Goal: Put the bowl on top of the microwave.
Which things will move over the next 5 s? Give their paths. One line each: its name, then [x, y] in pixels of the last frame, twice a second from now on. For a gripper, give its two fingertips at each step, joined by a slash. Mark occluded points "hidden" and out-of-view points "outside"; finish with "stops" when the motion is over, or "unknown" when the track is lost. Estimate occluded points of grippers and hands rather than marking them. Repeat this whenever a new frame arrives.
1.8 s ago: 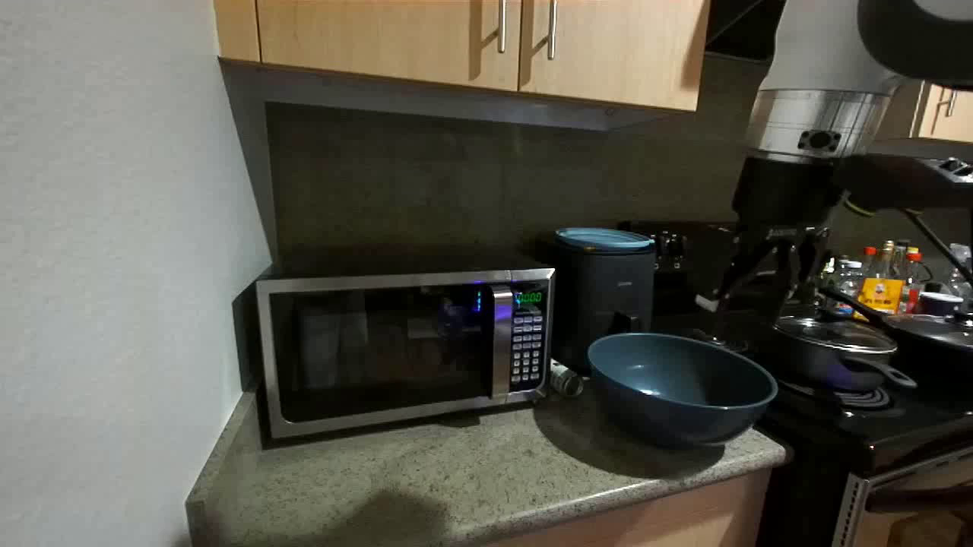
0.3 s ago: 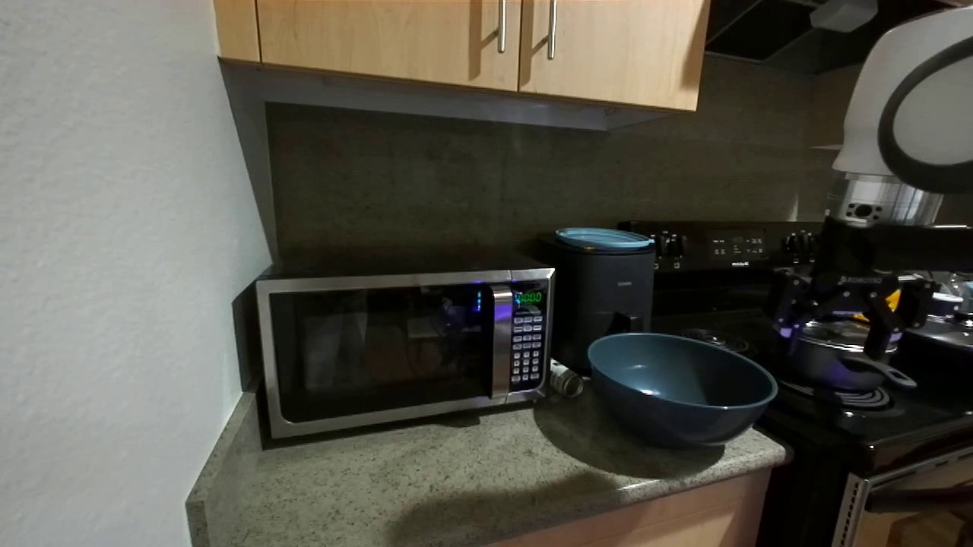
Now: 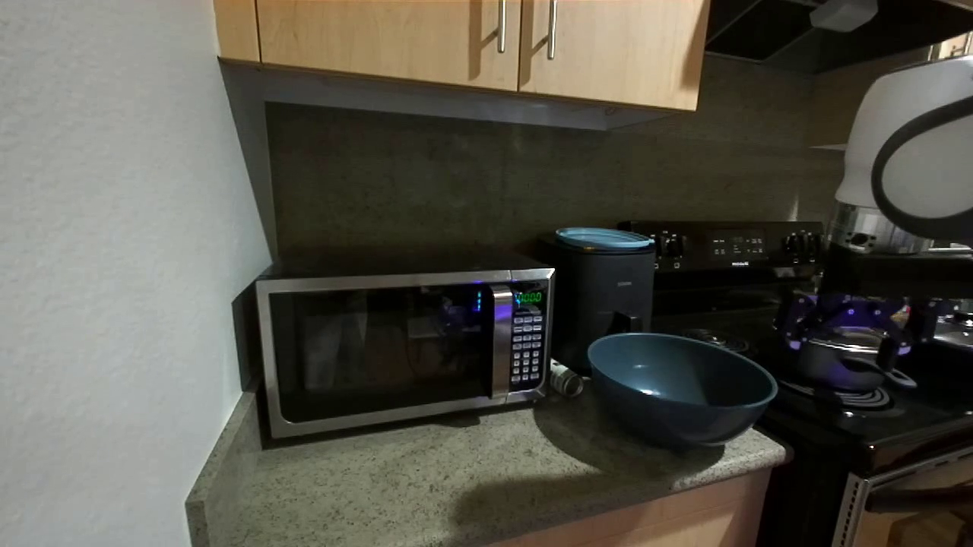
gripper: [883, 367]/[803, 362] [887, 379]/[806, 374] [850, 382]/[775, 373] [813, 393]/[746, 382] [795, 403]/[746, 392] [779, 396]/[763, 392] [779, 383]/[773, 381] [797, 392]/[771, 386] [818, 411]/[762, 399] [797, 410]/[770, 403] [784, 404]/[776, 402]

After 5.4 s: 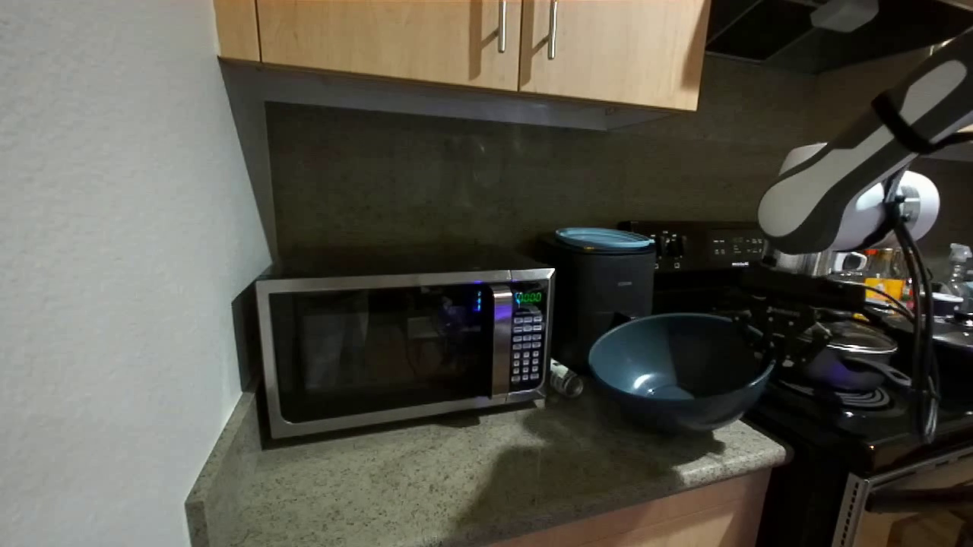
large blue bowl: [681, 371] [663, 302] [653, 276] [644, 249] [631, 227] [608, 267] [605, 283] [572, 231] [538, 179] [506, 153] [499, 159]
gripper: [775, 376]/[767, 374] [756, 310]/[748, 307] [757, 302]/[749, 299] [741, 251]/[734, 248] [725, 237]/[718, 235] [708, 264]/[700, 263] [719, 251]/[710, 250] [684, 154]/[675, 152] [661, 172]/[652, 169] [609, 165]/[602, 160] [604, 169]/[598, 164]

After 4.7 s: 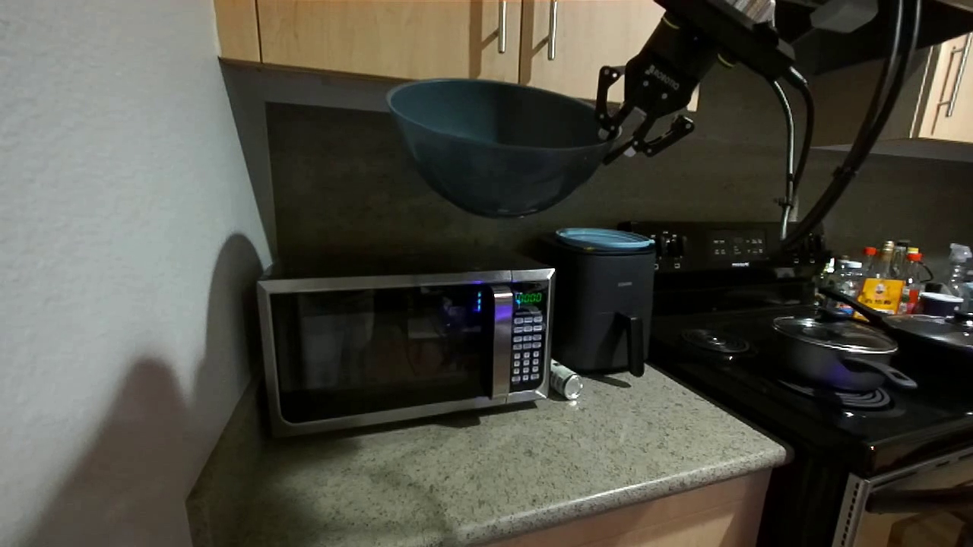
large blue bowl: [500, 144] [499, 166] [486, 181] [454, 172] [441, 217] [435, 229] [428, 228] [423, 227] [419, 226] stops
gripper: [605, 165]/[598, 161] [603, 181]/[596, 177] [581, 203]/[575, 199] [541, 199]/[535, 195] [524, 241]/[518, 238] [519, 236]/[513, 233] [509, 231]/[504, 228] [497, 230]/[492, 226] [495, 227]/[478, 215] [497, 212]/[461, 187] [519, 157]/[478, 130]

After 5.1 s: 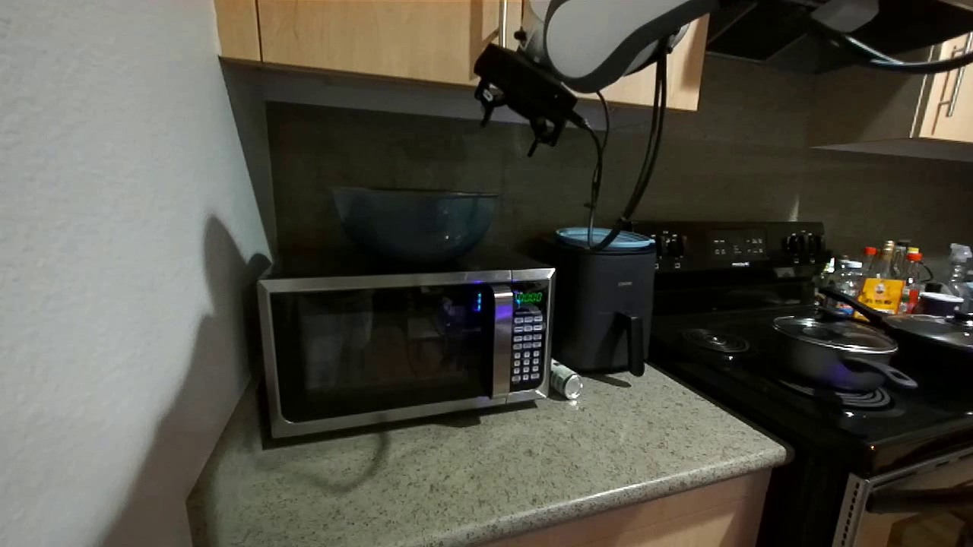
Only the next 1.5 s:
gripper: [528, 152]/[487, 125] [614, 148]/[561, 132] [747, 104]/[674, 91] [752, 105]/[678, 93]

